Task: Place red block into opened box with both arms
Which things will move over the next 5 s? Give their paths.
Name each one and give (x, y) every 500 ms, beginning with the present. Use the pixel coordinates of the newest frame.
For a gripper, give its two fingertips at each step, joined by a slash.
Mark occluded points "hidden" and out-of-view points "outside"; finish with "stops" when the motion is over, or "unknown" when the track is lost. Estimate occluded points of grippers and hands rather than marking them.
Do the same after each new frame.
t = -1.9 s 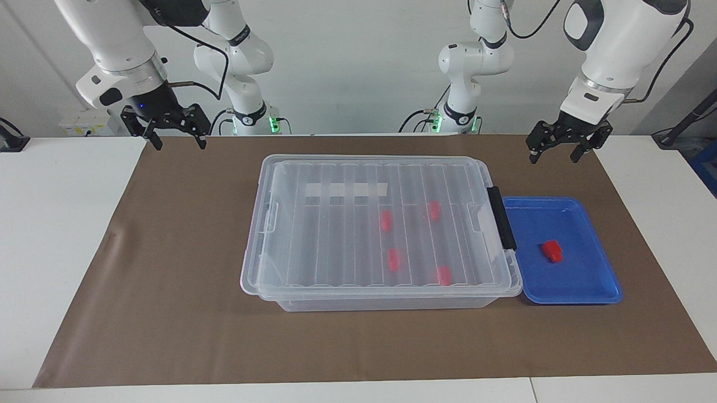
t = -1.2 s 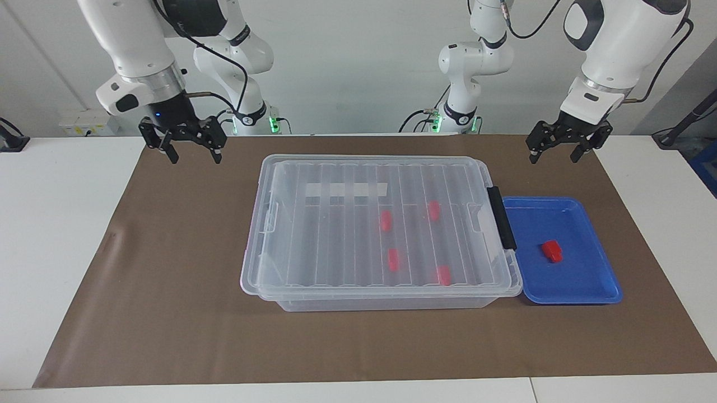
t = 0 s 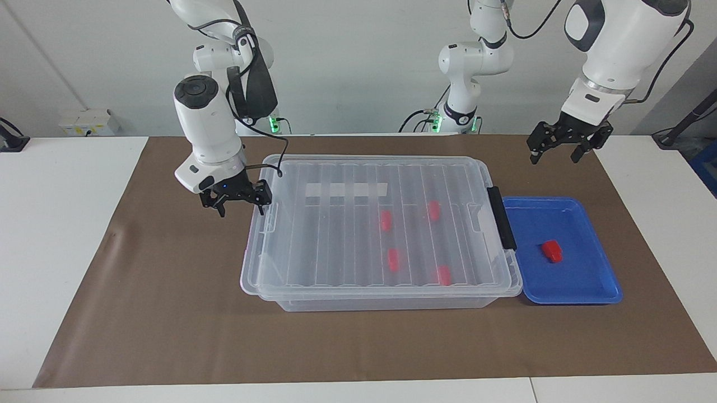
clear plastic lid: (378, 224) (369, 225) (359, 225) (349, 225) (340, 225) (326, 225) (314, 225) (303, 225) (295, 225) stops
red block: (551, 251) (551, 251) (551, 251) (551, 251) (551, 251) (551, 251) (551, 251) (551, 251) (552, 251) (554, 252) (568, 239)
robot's left gripper: (537, 161)/(574, 159) (542, 161)/(579, 159) (557, 171)/(594, 168) (558, 178)/(594, 176) (565, 204)/(596, 199) (562, 226)/(591, 220) (551, 239)/(579, 234) (541, 249)/(569, 245) (542, 252)/(564, 248) (547, 253)/(557, 251) (560, 245)/(571, 243)
robot's right gripper: (224, 214)/(261, 213) (217, 218)/(254, 217) (207, 219)/(244, 219) (195, 219)/(233, 220) (188, 220)/(225, 221) (172, 220)/(211, 222) (164, 220)/(202, 222) (151, 218)/(189, 222) (142, 217)/(180, 221) (138, 215)/(176, 220) (134, 211)/(173, 216)

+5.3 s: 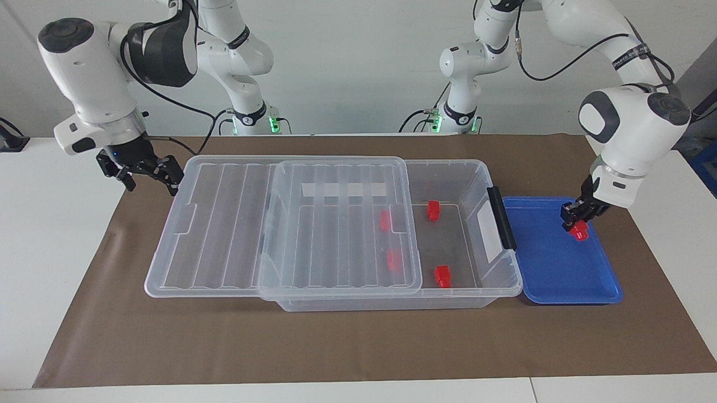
red block: (578, 229) (529, 215) (492, 225) (472, 232) (457, 237) (444, 246) stops
robot's left gripper: (568, 227)/(579, 224) (514, 212)/(525, 207) (480, 224)/(491, 219) (463, 233)/(473, 229) (449, 238)/(459, 234) (436, 249)/(446, 245) (435, 249)/(447, 245) (431, 247)/(458, 237) (438, 237)/(465, 226) (454, 220)/(484, 207) (514, 191)/(549, 179)
robot's right gripper: (133, 187)/(173, 192) (131, 150)/(171, 155) (134, 150)/(173, 155) (138, 150)/(177, 155) (140, 148)/(180, 152) (145, 148)/(184, 151) (151, 149)/(190, 151) (151, 150)/(190, 152) (151, 150)/(190, 152) (149, 155)/(184, 156) (145, 173)/(148, 173)

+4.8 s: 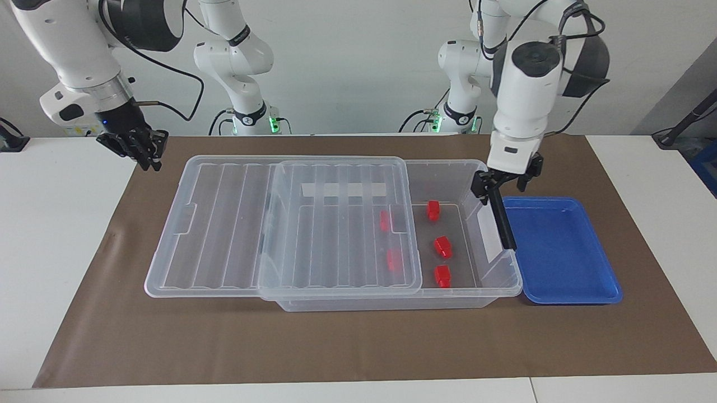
clear plastic lid: (289, 225) (289, 225) (289, 225) (290, 225) (300, 225) (325, 225) (346, 225) (362, 225) (368, 225) (372, 224) (374, 224)
robot's left gripper: (485, 202)/(519, 190) (558, 161)/(595, 153) (560, 156)/(597, 147) (571, 150)/(608, 143) (568, 151)/(606, 144) (568, 150)/(606, 144) (567, 151)/(604, 144) (567, 151)/(604, 144) (567, 151)/(604, 144) (560, 151)/(597, 146) (560, 152)/(596, 147)
robot's right gripper: (147, 167)/(159, 167) (131, 200)/(131, 200) (147, 223)/(148, 223) (157, 229)/(158, 229) (174, 232)/(174, 232) (197, 232)/(198, 232) (220, 232)/(221, 232) (235, 230)/(235, 230) (241, 230)/(241, 230) stops

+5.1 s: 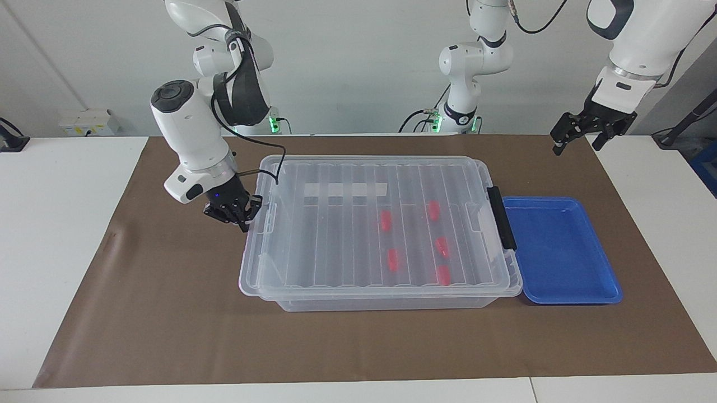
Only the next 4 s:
robot's left gripper: (560, 152)/(596, 147) (560, 152)/(596, 147) (559, 152)/(595, 148) (557, 152)/(592, 148) (546, 153)/(583, 151) stops
robot's right gripper: (246, 229)/(246, 229) (249, 229)/(249, 229) (207, 222)/(233, 221) (151, 177)/(191, 179) (141, 150)/(181, 151) (139, 150)/(180, 151) (139, 150)/(181, 151) stops

